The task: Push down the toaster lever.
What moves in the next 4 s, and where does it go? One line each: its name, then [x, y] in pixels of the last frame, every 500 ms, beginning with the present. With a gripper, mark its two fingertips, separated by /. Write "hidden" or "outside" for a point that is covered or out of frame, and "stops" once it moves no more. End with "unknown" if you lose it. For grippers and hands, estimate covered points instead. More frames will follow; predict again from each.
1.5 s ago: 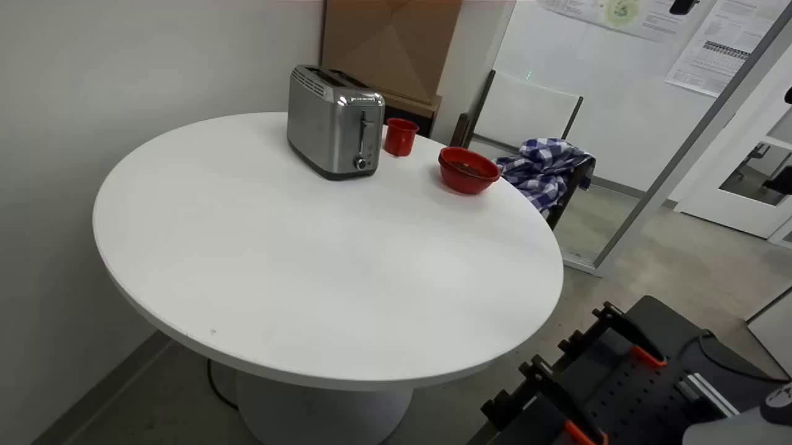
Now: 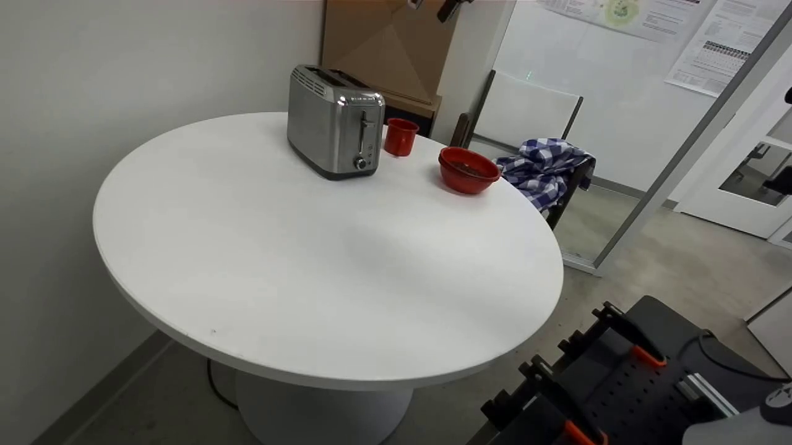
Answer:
black toaster lever: [368, 122] [368, 122] [368, 122] [368, 123] [368, 126] [366, 136] [364, 148] stops
gripper: [441, 20]/[413, 7] [400, 49]/[392, 47] [376, 82]/[376, 82] [370, 103]/[370, 103] [369, 119]/[369, 119] [364, 128]/[364, 128] [363, 148]/[363, 148] [366, 148]/[362, 148] [389, 124]/[365, 122]

